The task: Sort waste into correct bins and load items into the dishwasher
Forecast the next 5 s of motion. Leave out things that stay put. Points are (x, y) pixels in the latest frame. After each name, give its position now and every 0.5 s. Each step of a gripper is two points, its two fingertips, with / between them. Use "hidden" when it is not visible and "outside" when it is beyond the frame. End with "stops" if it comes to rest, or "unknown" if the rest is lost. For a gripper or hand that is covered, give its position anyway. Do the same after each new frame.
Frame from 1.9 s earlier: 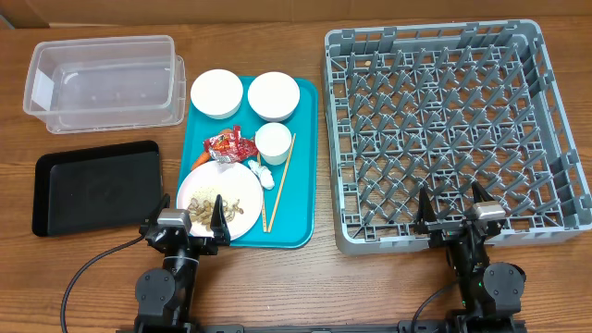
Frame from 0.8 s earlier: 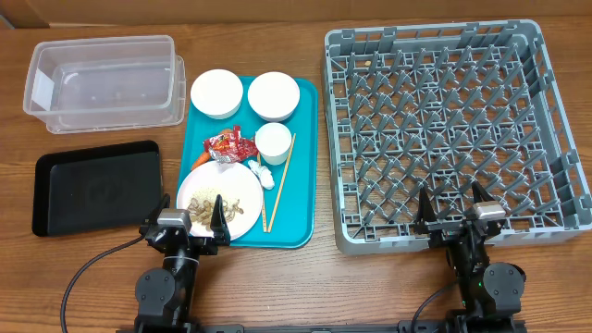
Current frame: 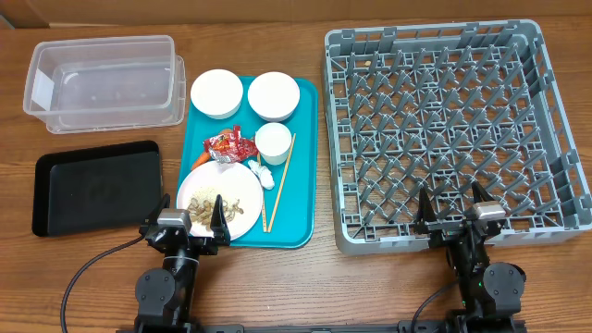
white cup: (273, 142) (273, 142) (273, 142) (273, 142) (273, 142) (273, 142) (275, 139) (288, 125) (329, 123) (362, 131) (375, 136)
robot's left gripper: (169, 196)/(217, 196) (169, 196)/(217, 196) (169, 201)/(217, 200) (164, 185)/(215, 185) (187, 141)/(235, 140) (224, 131)/(258, 124) (257, 135)/(261, 135) (263, 134)/(263, 134) (310, 114)/(310, 114) (348, 131)/(348, 131) (356, 134)/(357, 134)
robot's right gripper: (423, 189)/(473, 184) (424, 189)/(473, 183) (426, 193)/(473, 191) (432, 187)/(480, 193) (425, 177)/(473, 187) (426, 180)/(475, 190) (426, 180)/(475, 190) (431, 178)/(480, 190) (392, 155)/(420, 141) (381, 161)/(398, 143) (372, 163)/(384, 142)

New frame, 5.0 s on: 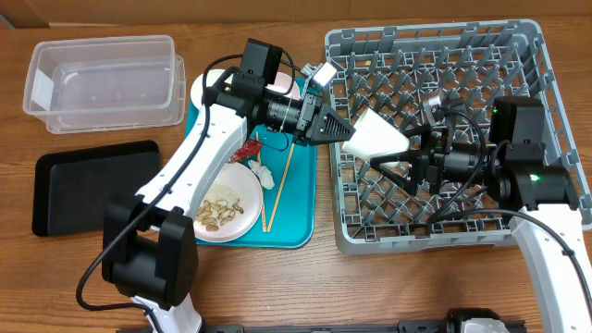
white cup: (376, 136) (374, 136) (388, 135) (470, 161) (536, 183) (528, 185) (523, 186) stops
robot's left gripper: (356, 134)/(357, 133) (356, 134)/(357, 133) (299, 145)/(313, 138) (215, 124)/(231, 116) (213, 127)/(228, 120) (213, 128)/(228, 121) (211, 131)/(229, 122) (200, 143)/(222, 135) (218, 139)/(243, 134) (212, 156)/(235, 149) (202, 162)/(223, 152)
robot's right gripper: (372, 163)/(384, 142) (374, 159)/(384, 143) (390, 153)/(409, 148) (506, 147)/(532, 163) (526, 182)/(549, 204) (517, 170)/(553, 206) (511, 164)/(543, 199) (488, 158)/(520, 189) (436, 157)/(477, 174) stops

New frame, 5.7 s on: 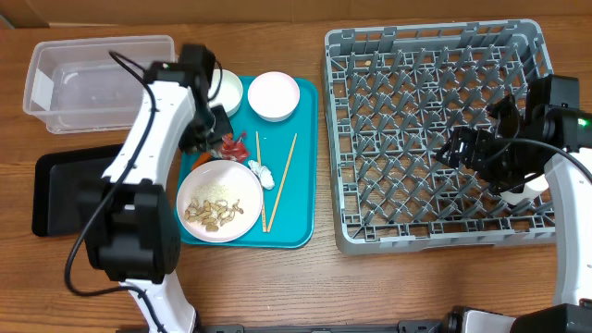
red snack wrapper: (228, 147) (183, 84) (146, 97) stops
crumpled white tissue: (262, 174) (262, 174) (262, 174) (262, 174) (262, 174) (263, 174) (267, 173) (271, 172) (273, 172) (273, 172) (260, 152)
plate with peanut shells: (219, 201) (219, 201) (219, 201) (219, 201) (219, 201) (219, 199) (220, 195) (221, 191) stops
robot's left gripper: (213, 145)/(213, 145) (157, 80)/(158, 80) (98, 82)/(130, 60) (189, 120)/(222, 108) (238, 154)/(268, 150) (246, 166)/(271, 163) (254, 167)/(267, 165) (250, 148)/(271, 145) (251, 148)/(274, 145) (257, 156)/(279, 154) (268, 159)/(268, 159)

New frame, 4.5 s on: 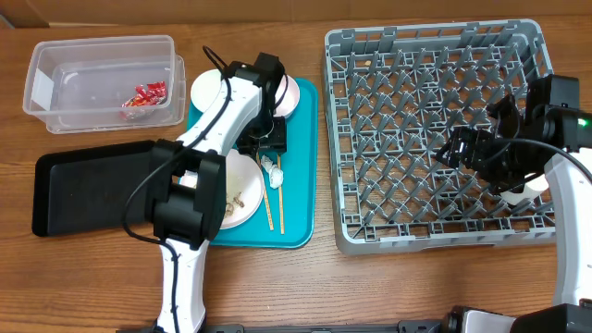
crumpled white tissue: (273, 172) (260, 152) (247, 132) (191, 102) (133, 80) stops
pale pink bowl: (274, 96) (274, 96) (274, 96) (274, 96) (274, 96) (274, 96) (274, 96) (272, 98) (274, 95) (331, 49) (411, 40)
robot's left gripper: (257, 156)/(279, 154) (268, 159)/(268, 159) (242, 117)/(242, 117) (129, 53)/(129, 53) (98, 56)/(118, 44) (220, 58)/(241, 55) (267, 84)/(286, 86) (280, 106)/(296, 110) (288, 107)/(288, 107) (351, 46)/(351, 46) (449, 13)/(449, 13)
robot's right gripper: (438, 158)/(480, 175) (438, 158)/(480, 175) (439, 159)/(481, 175) (439, 160)/(482, 176) (439, 160)/(482, 177) (439, 160)/(482, 177) (439, 160)/(482, 177) (439, 161)/(482, 177) (439, 161)/(482, 177) (450, 168)/(496, 186) (466, 171)/(513, 193)

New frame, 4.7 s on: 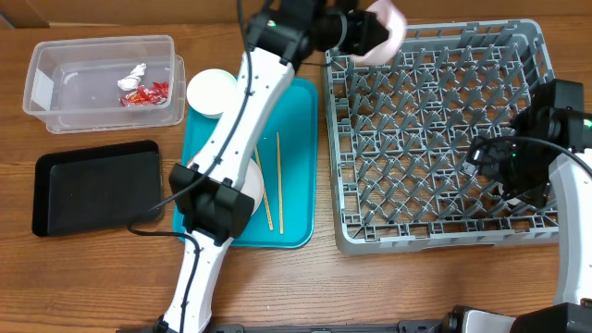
pale pink bowl: (379, 33) (431, 45) (454, 65) (450, 76) (437, 79) (420, 85) (413, 88) stops
robot's left gripper: (393, 31)/(393, 31) (457, 23)/(457, 23) (463, 52)/(463, 52) (451, 63)/(452, 63) (396, 59)/(418, 38) (346, 81)/(383, 67) (226, 52)/(272, 41) (216, 82)/(249, 74) (231, 99)/(242, 97) (235, 99)/(240, 98) (236, 98)/(240, 97)
robot's right gripper: (463, 170)/(511, 192) (471, 176)/(520, 199) (531, 190)/(573, 231) (526, 187)/(568, 227) stops

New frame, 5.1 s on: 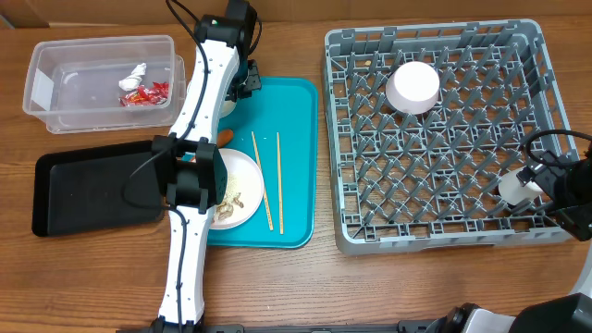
white bowl: (213, 93) (212, 96) (212, 87) (320, 35) (404, 42) (387, 63) (370, 83) (392, 70) (414, 57) (405, 80) (388, 86)
robot's left gripper: (236, 97)/(240, 97) (237, 102)/(240, 101) (241, 76)/(241, 76) (348, 30)/(348, 30) (413, 36)/(413, 36) (401, 62)/(401, 62) (381, 67)/(381, 67) (403, 35)/(403, 35) (425, 47)/(426, 46) (409, 67)/(409, 67) (370, 81)/(375, 76)

